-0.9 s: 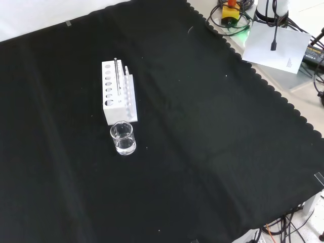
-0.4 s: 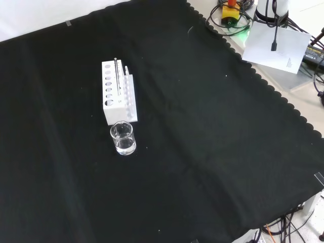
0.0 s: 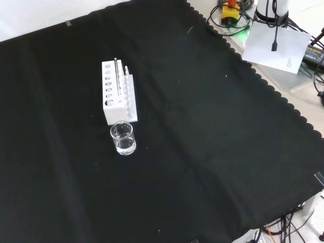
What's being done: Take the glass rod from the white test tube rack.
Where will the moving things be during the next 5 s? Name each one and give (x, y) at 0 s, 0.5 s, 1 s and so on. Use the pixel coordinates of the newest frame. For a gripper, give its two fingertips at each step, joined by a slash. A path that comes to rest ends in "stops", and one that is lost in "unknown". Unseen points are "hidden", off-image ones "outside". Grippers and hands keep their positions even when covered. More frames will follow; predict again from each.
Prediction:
white robot gripper: outside outside (108, 0)/(148, 8) (100, 21)/(140, 26) (94, 30)/(133, 33) (96, 43)/(132, 44) (98, 58)/(132, 56) (102, 68)/(130, 65) (107, 68)/(127, 66) (111, 69)/(124, 68) (112, 68)/(120, 67)

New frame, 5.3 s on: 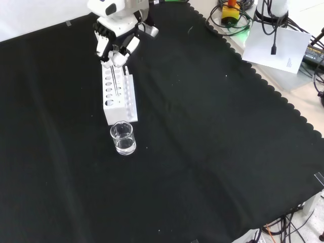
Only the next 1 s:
glass rod: (114, 78) (112, 64) (112, 49)
white robot gripper: (108, 65)/(116, 64) (107, 49)/(116, 49) (109, 22)/(118, 23)

